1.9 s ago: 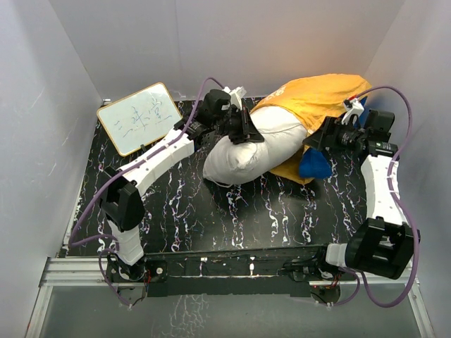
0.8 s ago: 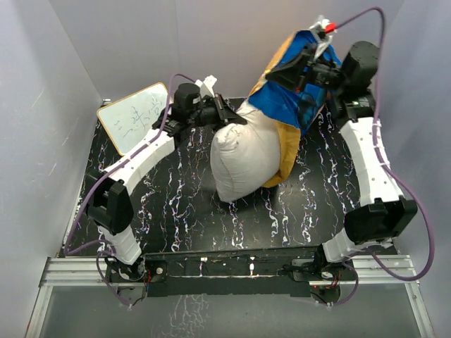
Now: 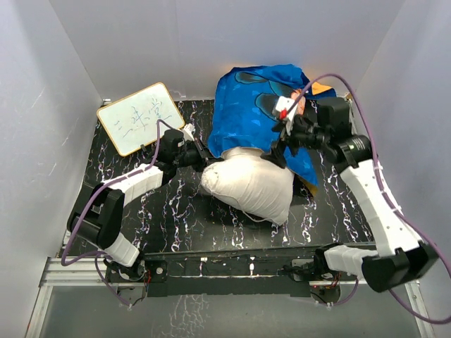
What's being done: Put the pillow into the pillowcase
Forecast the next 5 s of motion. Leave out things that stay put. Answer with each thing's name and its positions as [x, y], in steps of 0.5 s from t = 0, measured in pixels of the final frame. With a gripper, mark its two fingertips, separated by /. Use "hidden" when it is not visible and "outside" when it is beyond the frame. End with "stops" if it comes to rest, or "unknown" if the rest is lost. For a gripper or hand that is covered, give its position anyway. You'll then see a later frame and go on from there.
white pillow: [255, 155] [255, 155] [257, 158] [256, 157] [255, 156] [255, 156] [256, 147] [256, 137] [251, 144] [252, 144] [249, 139]
robot's left gripper: [224, 162]/[225, 161] [224, 161]/[225, 160] [223, 153]/[224, 153] [189, 159]/[204, 149] [205, 172]/[221, 187] [237, 189]/[243, 215] [241, 188]/[241, 190] [230, 148]/[232, 149] [221, 176]/[222, 176] stops
robot's right gripper: [259, 155]/[271, 130] [262, 144]/[265, 140] [221, 137]/[222, 135] [248, 168]/[251, 148] [274, 196]/[279, 173] [274, 191]/[278, 163] [270, 169]/[270, 168] [222, 137]/[221, 134] [272, 157]/[282, 133] [275, 166]/[283, 148] [273, 150]/[274, 149]

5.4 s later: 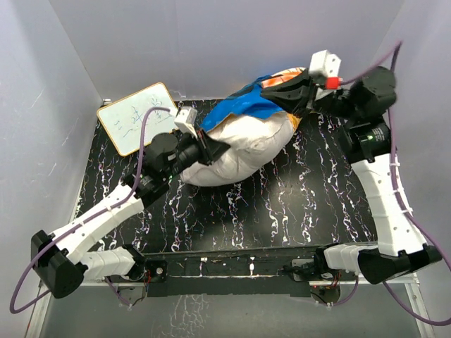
white pillow: [245, 135] [247, 134] [248, 137] [248, 136] [261, 130] [267, 140] [264, 149] [264, 149] [260, 147] [262, 151] [265, 155]
blue and yellow pillowcase: [262, 102] [267, 114] [266, 118] [268, 114] [285, 101] [290, 112] [283, 123] [282, 120] [279, 119] [282, 130] [287, 138]
robot's left gripper: [228, 144]/[229, 144] [215, 163]/[215, 162] [217, 163]/[218, 162] [218, 162]/[219, 161] [224, 128]/[225, 128] [210, 174]/[210, 173] [202, 171]/[202, 170] [204, 170]/[204, 169] [205, 168]/[205, 167] [216, 155]/[217, 155] [212, 174]/[213, 174]
robot's right gripper: [260, 91]/[260, 89] [255, 133]/[264, 107] [266, 165]/[273, 141] [264, 143]/[264, 141] [256, 71]/[256, 69] [235, 118]/[246, 101] [274, 137]/[288, 111] [274, 156]/[289, 145] [272, 142]/[273, 140] [222, 135]/[223, 133] [260, 167]/[270, 147]

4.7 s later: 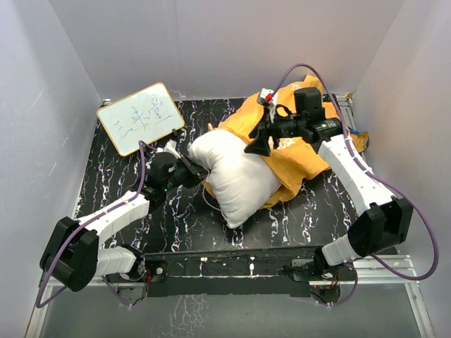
white pillow: [265, 155] [265, 156] [273, 151] [281, 155] [282, 184] [282, 184] [288, 174] [283, 163] [280, 160] [282, 156] [287, 139]
blue and yellow pillowcase: [288, 139] [286, 137] [295, 140] [304, 149] [316, 180] [316, 180] [317, 165] [309, 150] [304, 146] [304, 144] [304, 127]
robot's left gripper: [212, 172]/[212, 171] [215, 174]/[216, 173] [217, 173]/[218, 173] [229, 156]/[229, 155] [200, 182]/[217, 173] [209, 187]/[225, 187] [241, 196]/[243, 196] [227, 184]/[239, 179] [230, 185]/[246, 207] [247, 184]/[252, 211] [261, 158]/[262, 159]
robot's right gripper: [243, 150]/[248, 136] [269, 174]/[280, 160] [275, 164]/[276, 163] [231, 133]/[232, 132] [255, 166]/[259, 148] [285, 174]/[298, 154] [289, 154]/[290, 153] [251, 145]/[261, 121] [288, 178]/[302, 158] [290, 188]/[298, 182] [275, 125]/[276, 123]

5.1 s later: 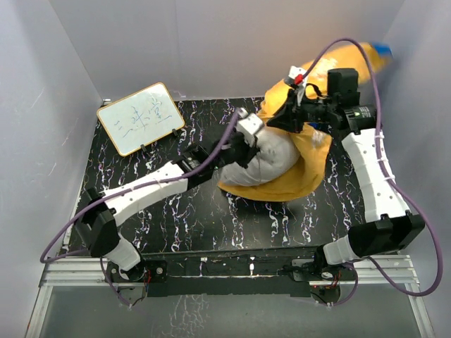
white pillow: [289, 134] [284, 142] [282, 143] [275, 135] [277, 143] [280, 145] [282, 145] [287, 143] [284, 142] [285, 151] [275, 151]
blue and yellow pillowcase: [304, 123] [291, 123] [289, 123] [283, 114] [286, 131] [285, 134] [289, 134] [294, 133] [287, 135] [295, 143] [280, 146]
robot's left gripper: [260, 149]/[261, 150] [254, 163]/[255, 163] [252, 164]/[252, 164] [253, 148]/[253, 148] [251, 142]/[251, 142] [241, 155]/[242, 155] [248, 151]/[248, 151] [260, 147]/[260, 147] [261, 128]/[262, 128] [249, 136]/[249, 136] [243, 135]/[243, 135]
robot's right gripper: [265, 123]/[265, 122] [256, 160]/[259, 142] [297, 153]/[314, 138] [264, 126]/[264, 125] [229, 162]/[229, 145] [267, 197]/[270, 166] [269, 200]/[283, 177] [269, 178]/[270, 177] [226, 137]/[227, 135] [221, 145]/[226, 111] [284, 125]/[292, 98]

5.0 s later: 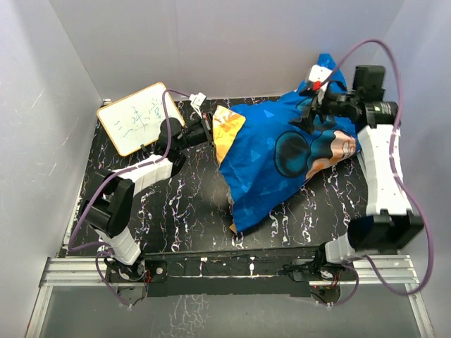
white pillow: [276, 152] [266, 136] [247, 143] [275, 167] [280, 173] [281, 172] [284, 163] [295, 142] [293, 148] stops
blue and yellow pillowcase: [280, 146] [268, 134] [254, 141] [271, 173] [275, 179] [275, 179] [279, 174] [289, 154] stops
robot's left gripper: [242, 134]/[242, 134] [245, 118]/[246, 118] [246, 133]/[247, 135] [232, 193]/[242, 198] [192, 191]/[213, 189] [195, 192]/[214, 188] [210, 192]/[211, 192] [199, 171]/[202, 171] [206, 170]/[213, 163] [228, 196]/[239, 183] [238, 193]/[243, 184]
robot's right gripper: [286, 121]/[297, 94] [255, 115]/[256, 112] [269, 143]/[273, 132] [276, 177]/[288, 146] [247, 192]/[242, 164] [235, 217]/[222, 191] [235, 179]/[235, 177] [254, 151]/[255, 148] [246, 157]/[247, 154] [249, 153]/[250, 151] [250, 154]/[251, 152]

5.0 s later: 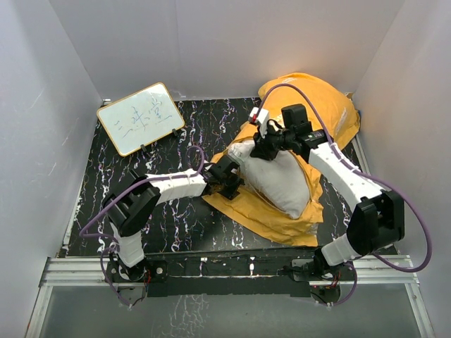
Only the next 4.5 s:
robot's left gripper: [238, 192]/[242, 184] [234, 179]/[240, 166] [246, 180]/[250, 169] [247, 183]/[250, 176] [240, 182]/[240, 181] [238, 157]/[238, 157] [235, 156]/[236, 156] [224, 150]/[226, 149] [229, 190]/[241, 179] [234, 185]/[241, 178]
robot's right gripper: [251, 153]/[252, 151] [258, 145]/[259, 143] [259, 141]/[260, 140] [261, 138]/[263, 137] [263, 142]/[265, 141] [268, 152]/[269, 149] [259, 159]/[259, 156] [257, 166]/[258, 164] stops

